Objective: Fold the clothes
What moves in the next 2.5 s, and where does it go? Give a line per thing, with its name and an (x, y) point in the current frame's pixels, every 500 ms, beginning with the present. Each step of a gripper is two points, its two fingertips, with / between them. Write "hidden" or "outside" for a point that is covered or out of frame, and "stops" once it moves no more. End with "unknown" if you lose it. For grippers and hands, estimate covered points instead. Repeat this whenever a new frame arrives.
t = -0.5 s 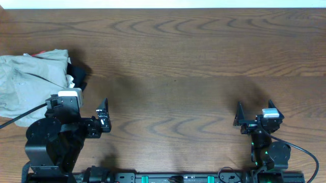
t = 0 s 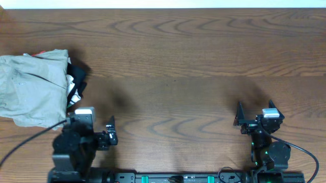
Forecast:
robot's left gripper: (84, 117)/(114, 117) (91, 111)/(118, 112) (91, 102)/(118, 103) stops

